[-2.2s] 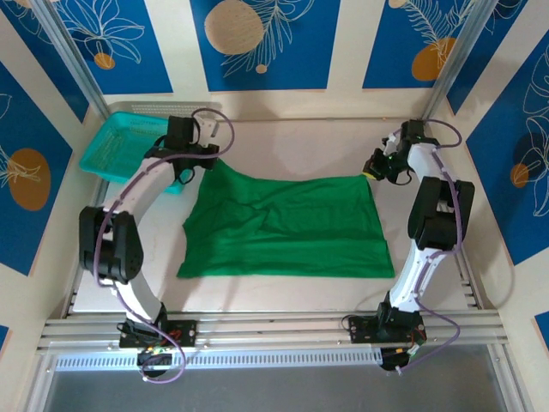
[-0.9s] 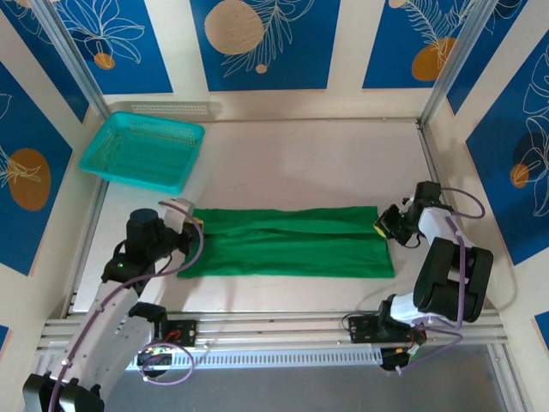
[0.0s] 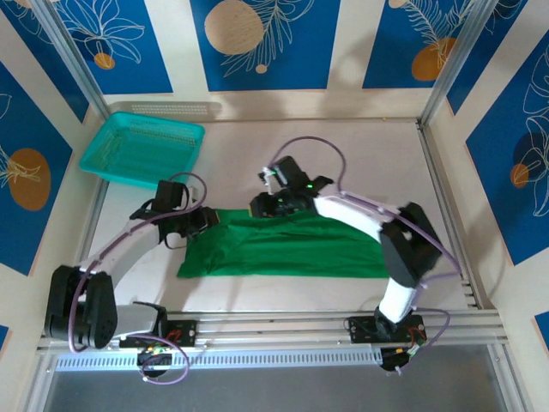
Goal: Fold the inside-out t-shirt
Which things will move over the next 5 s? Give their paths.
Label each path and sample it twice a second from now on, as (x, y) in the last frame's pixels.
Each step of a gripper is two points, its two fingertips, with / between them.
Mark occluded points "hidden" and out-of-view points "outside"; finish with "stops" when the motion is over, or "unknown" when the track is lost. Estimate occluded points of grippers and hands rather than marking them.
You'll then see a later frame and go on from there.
robot's left gripper: (209, 224)/(216, 220) (209, 232)/(214, 230) (208, 235)/(212, 233) (207, 235)/(211, 233) (208, 235)/(211, 232) (207, 235)/(211, 232) (206, 235)/(213, 230) (205, 235)/(212, 231) (192, 234)/(204, 230) (220, 229)/(233, 230) (216, 237)/(229, 239)
robot's right gripper: (254, 211)/(263, 210) (226, 222)/(234, 219) (232, 234)/(232, 234) (229, 226)/(237, 219) (230, 226)/(231, 225) (240, 235)/(240, 235) (250, 245)/(258, 239) (230, 252)/(237, 248) (295, 210)/(305, 210) (370, 228)/(380, 237) (368, 233)/(368, 233)

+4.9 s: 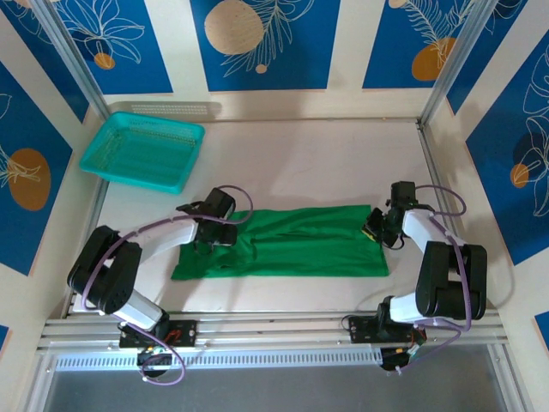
green t-shirt: (280, 243) (281, 244) (281, 244) (282, 244) (283, 244) (286, 246) (288, 247) stops
robot's left gripper: (217, 236)/(230, 238) (212, 242)/(225, 244) (208, 242)/(222, 243) (221, 238)/(234, 241) (231, 250)/(245, 250) (240, 272)/(255, 273) (246, 269)/(261, 270) (244, 267)/(259, 268) (232, 266)/(247, 265) (224, 267)/(240, 266) (217, 265)/(233, 264)
robot's right gripper: (366, 232)/(369, 234) (381, 224)/(381, 224) (377, 234)/(383, 241) (350, 224)/(358, 231) (358, 224)/(365, 231) (345, 187)/(351, 193) (347, 171)/(354, 177) (335, 182)/(344, 185) (344, 185)/(350, 186) (364, 200)/(364, 200) (371, 201)/(379, 207)

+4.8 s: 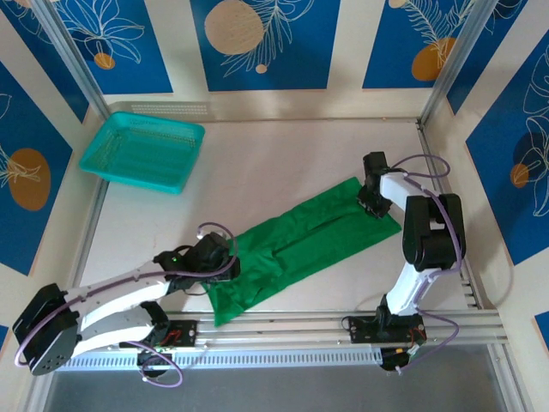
green t-shirt: (292, 249) (291, 248) (287, 243) (283, 234) (280, 230) (278, 227) (281, 224) (286, 222) stops
robot's left gripper: (220, 266)/(235, 266) (223, 254)/(240, 259) (236, 261)/(251, 268) (227, 267)/(241, 271) (227, 277)/(241, 280) (235, 271)/(250, 276) (256, 281)/(268, 286) (295, 275)/(306, 283) (269, 239)/(275, 277) (266, 274)/(255, 307) (263, 279)/(251, 307)
robot's right gripper: (368, 207)/(375, 212) (368, 214)/(375, 221) (350, 190)/(356, 197) (317, 168)/(322, 174) (299, 156)/(304, 162) (324, 160)/(330, 166) (309, 156)/(314, 162) (296, 143)/(303, 151) (328, 104)/(341, 106) (318, 260)/(321, 232) (331, 307)/(325, 275)

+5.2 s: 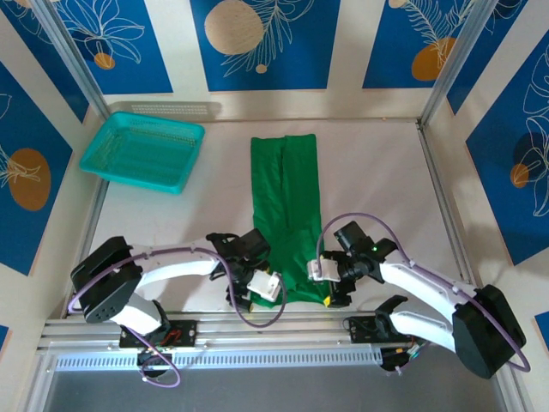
green t-shirt: (288, 222) (287, 226) (286, 236) (287, 246) (289, 246) (292, 239) (293, 236) (292, 232) (297, 222) stops
robot's left gripper: (263, 279)/(251, 306) (259, 288)/(250, 304) (252, 294)/(252, 295) (234, 298)/(234, 298) (252, 253)/(252, 254) (259, 226)/(259, 227) (258, 214)/(258, 215) (260, 203)/(260, 203) (262, 189)/(266, 194) (244, 175)/(261, 183) (269, 183)/(279, 194)
robot's right gripper: (327, 300)/(322, 268) (324, 294)/(320, 278) (324, 286)/(324, 286) (323, 300)/(323, 300) (324, 260)/(324, 260) (326, 228)/(326, 228) (322, 213)/(322, 213) (318, 208)/(318, 208) (318, 194)/(322, 193) (332, 179)/(351, 182) (341, 164)/(355, 167)

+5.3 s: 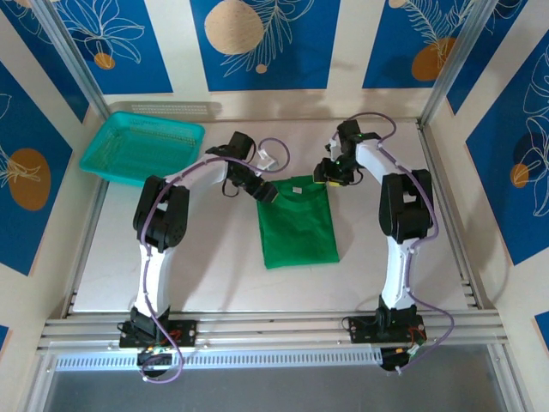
green t-shirt: (297, 222) (297, 222) (297, 222) (294, 220) (292, 218) (289, 223) (282, 242) (276, 259) stops
robot's left gripper: (261, 187)/(274, 197) (262, 191)/(266, 193) (266, 190)/(267, 190) (256, 190)/(256, 190) (250, 183)/(256, 184) (260, 188)/(272, 191) (262, 256)/(274, 261) (238, 187)/(265, 202) (238, 214)/(256, 228) (235, 215)/(254, 225) (241, 216)/(253, 221)
robot's right gripper: (319, 182)/(331, 184) (323, 182)/(323, 182) (328, 179)/(328, 180) (312, 167)/(324, 174) (323, 161)/(337, 167) (309, 209)/(322, 212) (310, 255)/(322, 258) (307, 207)/(326, 197) (305, 216)/(318, 201) (301, 224)/(310, 208) (301, 223)/(305, 213)

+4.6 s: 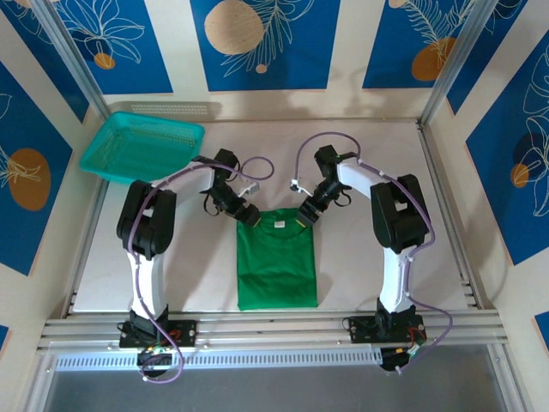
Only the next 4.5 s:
green t-shirt: (276, 259) (276, 259) (277, 250) (270, 177) (275, 200) (282, 238) (281, 229) stops
robot's left gripper: (237, 215)/(255, 224) (242, 216)/(251, 220) (248, 216)/(249, 216) (238, 152)/(238, 153) (246, 251)/(246, 251) (251, 240)/(251, 241) (250, 209)/(250, 209) (242, 206)/(248, 207) (247, 192)/(256, 192) (256, 229)/(262, 229)
robot's right gripper: (301, 223)/(310, 208) (301, 221)/(304, 214) (302, 212)/(302, 212) (304, 150)/(304, 150) (312, 231)/(312, 231) (322, 236)/(323, 236) (315, 208)/(315, 208) (313, 206)/(320, 202) (302, 189)/(313, 185) (296, 229)/(301, 229)

